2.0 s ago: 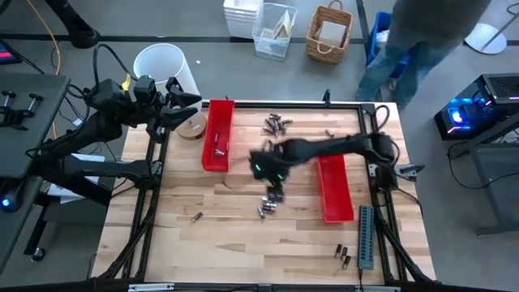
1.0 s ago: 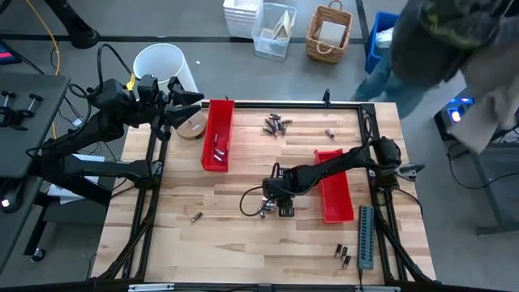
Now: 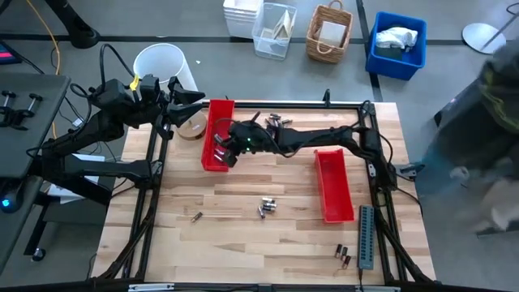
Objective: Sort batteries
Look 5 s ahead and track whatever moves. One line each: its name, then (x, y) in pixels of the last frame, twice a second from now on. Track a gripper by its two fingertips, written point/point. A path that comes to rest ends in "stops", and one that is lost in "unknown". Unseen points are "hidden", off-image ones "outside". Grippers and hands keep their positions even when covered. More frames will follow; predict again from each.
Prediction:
silver battery: (220, 144) (222, 138) (224, 135) (222, 134) (221, 133) (221, 133) (221, 133) (221, 133) (221, 133) hidden (221, 133)
silver battery: (268, 200) (268, 200) (268, 200) hidden hidden hidden (232, 160) (215, 134) (216, 139) (217, 160) (217, 160)
black and copper battery: (268, 209) (268, 209) (268, 209) (268, 210) (268, 214) (266, 221) stops
robot's left gripper: (205, 95)/(203, 105) (205, 95)/(203, 105) (204, 94)/(203, 104) (205, 94)/(204, 104) (206, 94)/(204, 103) (206, 95)/(205, 104) (206, 95)/(205, 104) (204, 91)/(202, 100) (203, 91)/(201, 101) (221, 114)/(219, 124) (229, 118)/(226, 128)
robot's right gripper: (221, 145)/(222, 143) (234, 163)/(237, 153) (272, 204)/(273, 194) (268, 200)/(269, 190) (268, 202)/(270, 192) (266, 186)/(267, 185) (231, 154)/(231, 153) (218, 140)/(219, 139) (214, 143)/(219, 136) (256, 195)/(256, 184) (270, 212)/(271, 201)

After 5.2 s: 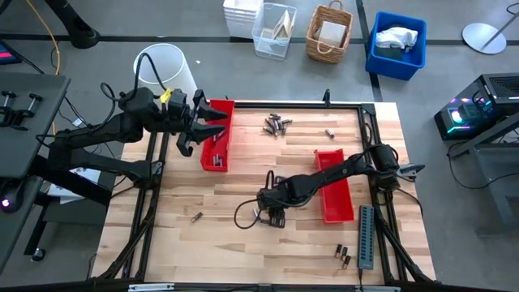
robot's left gripper: (228, 116)/(225, 127) (229, 121)/(227, 130) (230, 131)/(227, 141) (230, 133)/(228, 143) (230, 131)/(229, 141) (226, 121)/(224, 132) (226, 121)/(224, 132) (226, 120)/(224, 131) stops
robot's right gripper: (271, 211)/(273, 200) (275, 208)/(276, 199) (266, 200)/(262, 190) (262, 202)/(257, 193) (265, 203)/(264, 201) (225, 164)/(226, 163) (217, 149)/(222, 140) (251, 202)/(256, 192) (252, 211)/(261, 204) (255, 214)/(263, 208) (256, 193)/(257, 191)

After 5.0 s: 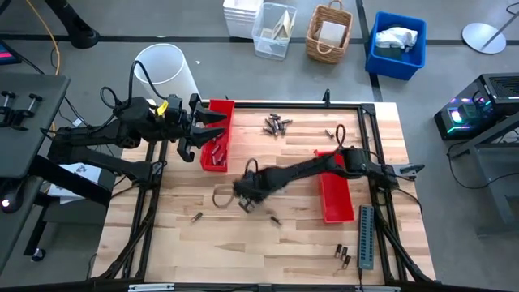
black and copper battery: (276, 221) (279, 215) (284, 210) (288, 203) (292, 196) (296, 189) (300, 182) (304, 174) hidden (310, 165) (310, 165)
black and copper battery: (196, 217) (196, 217) (196, 217) hidden hidden hidden hidden (307, 178) (322, 178) (336, 194) hidden
robot's left gripper: (227, 117)/(225, 128) (225, 115)/(223, 126) (217, 117)/(214, 127) (204, 178)/(204, 186) (187, 205)/(192, 212) (193, 213)/(198, 220) (209, 211)/(210, 212) (278, 181)/(278, 183) (324, 180)/(324, 182) (331, 179)/(331, 187) (279, 140)/(280, 147)
robot's right gripper: (256, 193)/(257, 191) (216, 142)/(217, 140) (211, 141)/(217, 134) (261, 130)/(265, 119) (280, 108)/(288, 97) (293, 112)/(300, 101) (313, 108)/(323, 98) (327, 98)/(339, 91) (323, 96)/(335, 89) (322, 98)/(333, 91) (313, 168)/(318, 157)

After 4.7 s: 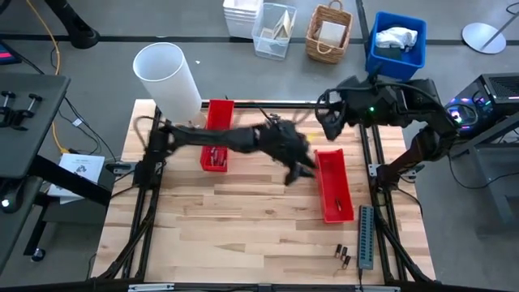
black and copper battery: (338, 251) (338, 251) hidden hidden hidden hidden hidden hidden hidden hidden (330, 208)
robot's left gripper: (316, 171)/(315, 179) (254, 128)/(255, 135) (241, 129)/(241, 135) (241, 136)/(240, 142) stops
robot's right gripper: (317, 116)/(327, 108) (309, 218)/(314, 206) (328, 290)/(340, 280) (329, 270)/(343, 267) (325, 257)/(337, 257) (330, 250)/(342, 249) (329, 251)/(337, 250) (319, 257)/(321, 256) (338, 204)/(339, 203) (329, 211)/(341, 206) (337, 272)/(350, 267)

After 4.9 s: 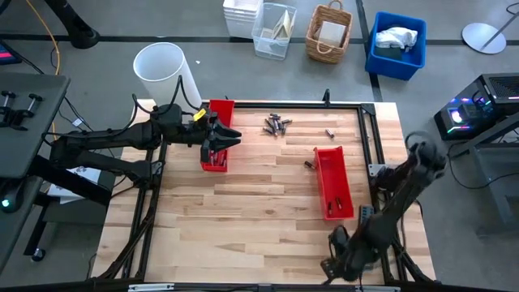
black and copper battery: hidden hidden hidden (332, 271) (326, 266) (321, 263) hidden hidden hidden hidden hidden
robot's left gripper: (241, 135)/(241, 141) (241, 135)/(241, 140) (241, 136)/(241, 140) (241, 136)/(241, 140) (241, 136)/(240, 141) (241, 137)/(240, 141) (241, 137)/(240, 141) (241, 141)/(240, 146) (239, 140)/(238, 145) (235, 128)/(234, 133) (231, 132)/(230, 137)
robot's right gripper: (335, 273)/(347, 267) (338, 252)/(352, 250) (333, 253)/(344, 251) (326, 254)/(327, 253) (336, 202)/(338, 202) (319, 213)/(332, 209) (309, 261)/(324, 259) (302, 251)/(316, 252) (303, 248)/(305, 247) (338, 191)/(340, 191) (328, 189)/(341, 187)

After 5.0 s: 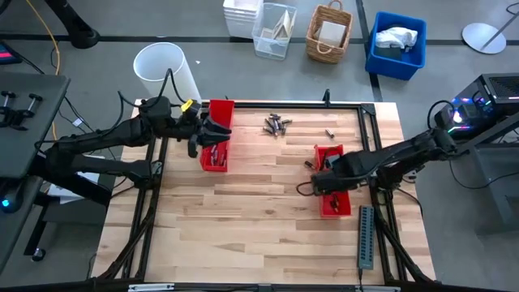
black and copper battery: hidden (324, 183) (322, 187) (322, 190) (322, 192) (322, 194) (323, 196) (326, 198) stops
robot's left gripper: (231, 132)/(230, 137) (227, 131)/(226, 137) (230, 120)/(231, 123) (229, 112)/(231, 116) (229, 115)/(231, 119) (230, 119)/(231, 124) (229, 122)/(230, 127) (229, 123)/(230, 128) (229, 123)/(230, 128) (229, 120)/(230, 125) (226, 110)/(228, 115)
robot's right gripper: (328, 189)/(341, 187) (299, 139)/(311, 136) (303, 159)/(307, 148) (309, 167)/(311, 155) (311, 169)/(313, 162) (305, 166)/(308, 156) (315, 173)/(319, 163) (312, 175)/(317, 166) (308, 175)/(311, 167) (301, 164)/(301, 163) (330, 155)/(332, 155)

